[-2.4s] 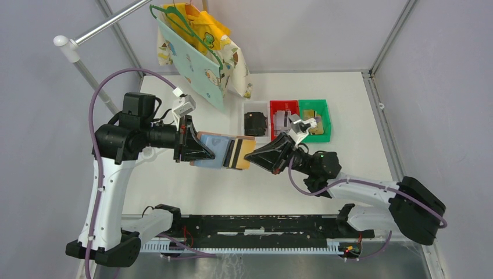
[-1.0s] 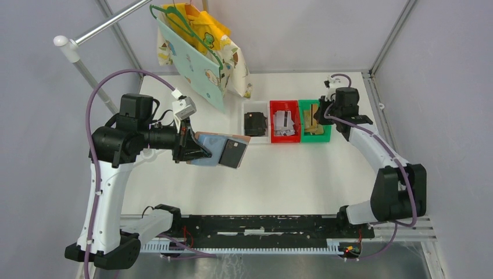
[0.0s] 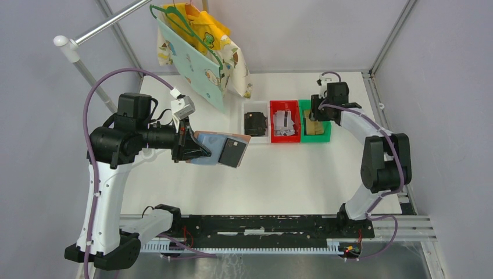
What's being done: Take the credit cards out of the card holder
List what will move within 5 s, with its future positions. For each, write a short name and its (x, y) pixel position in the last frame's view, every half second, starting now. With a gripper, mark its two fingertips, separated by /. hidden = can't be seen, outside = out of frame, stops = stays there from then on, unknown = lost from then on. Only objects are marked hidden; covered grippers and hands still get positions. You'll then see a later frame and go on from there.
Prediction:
blue and tan card holder: (220, 150) (220, 137) (221, 123) (219, 127) (217, 131) (208, 145) (207, 159) (209, 163) (213, 155) (215, 149) (216, 149)
robot's left gripper: (211, 152)/(211, 153) (213, 141)/(213, 143) (214, 127)/(215, 129) (214, 130)/(215, 131) (210, 127)/(217, 143) (207, 140)/(210, 155) (210, 158)/(210, 164) (213, 157)/(213, 157) (215, 146)/(215, 146) (215, 141)/(215, 142) (212, 151)/(214, 157)
robot's right gripper: (310, 116)/(318, 116) (275, 114)/(287, 104) (249, 153)/(248, 135) (229, 140)/(232, 127) (230, 135)/(230, 135) (223, 155)/(223, 155) (217, 163)/(217, 163) (229, 177)/(229, 151) (231, 160)/(228, 141) (222, 151)/(221, 149) (219, 148)/(219, 148)

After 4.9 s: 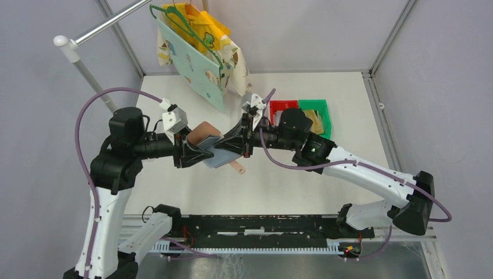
blue and tan card holder: (214, 146) (222, 160) (224, 163) (215, 157) (211, 155) (214, 156) (218, 156) (221, 157) (222, 140) stops
robot's left gripper: (212, 144)/(215, 153) (210, 157)/(211, 162) (212, 157)/(214, 176) (212, 152)/(216, 177) (207, 147)/(213, 160) (208, 154)/(210, 160) (212, 158)/(212, 159) (214, 160)/(214, 160) (212, 137)/(212, 137) (215, 139)/(215, 139) (218, 141)/(218, 141)
robot's right gripper: (215, 144)/(215, 144) (227, 163)/(227, 163) (223, 157)/(223, 157) (217, 148)/(217, 148) (209, 145)/(209, 145) (224, 147)/(224, 147) (221, 157)/(221, 157) (228, 159)/(231, 144) (240, 145)/(243, 127) (221, 154)/(222, 147) (221, 151)/(220, 145)

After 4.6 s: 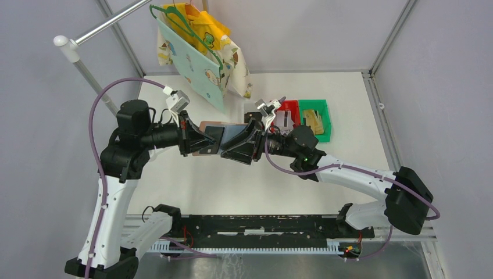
robot's right gripper: (221, 153)/(221, 146) (219, 150)/(218, 145) (218, 147)/(218, 147) (222, 149)/(222, 149) (226, 149)/(226, 149) (223, 152)/(222, 149) (225, 146)/(224, 144) (236, 144)/(236, 144) (275, 123)/(275, 123) (261, 121)/(261, 121) (253, 114)/(253, 114)

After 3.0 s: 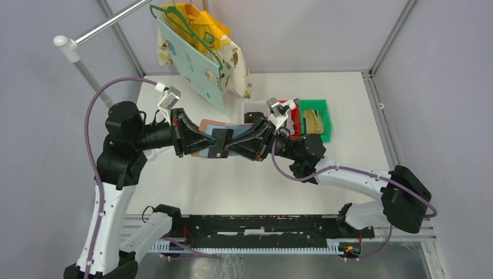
blue and tan card holder: (224, 139) (224, 141) (223, 143) (223, 145) (222, 147) (222, 149) (221, 151) (221, 153) (220, 155) stops
robot's right gripper: (225, 146)/(225, 144) (237, 145)/(237, 145) (275, 123)/(275, 123) (260, 121)/(260, 121) (254, 115)/(254, 115) (253, 115)/(259, 114) (264, 111)/(279, 102) (269, 146)/(272, 122) (260, 148)/(263, 122) (261, 145)/(263, 116) (251, 151)/(251, 125)

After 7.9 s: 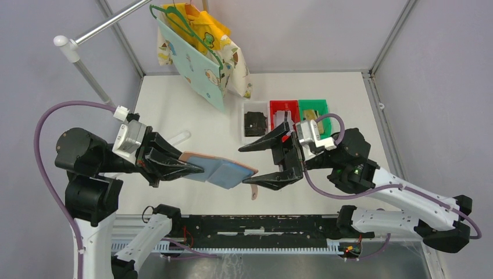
robot's left gripper: (205, 164)/(205, 165) (203, 168)/(202, 169) (203, 166)/(203, 167) (204, 153)/(204, 154) (205, 149)/(205, 150) (204, 153)/(204, 154) stops
robot's right gripper: (242, 178)/(238, 149) (240, 180)/(236, 154) (234, 178)/(229, 151) (231, 172)/(228, 148) (225, 179)/(222, 155) (235, 182)/(233, 171) (233, 178)/(230, 165) (237, 180)/(233, 163) (236, 178)/(234, 164) (237, 176)/(235, 166) (232, 172)/(231, 166)

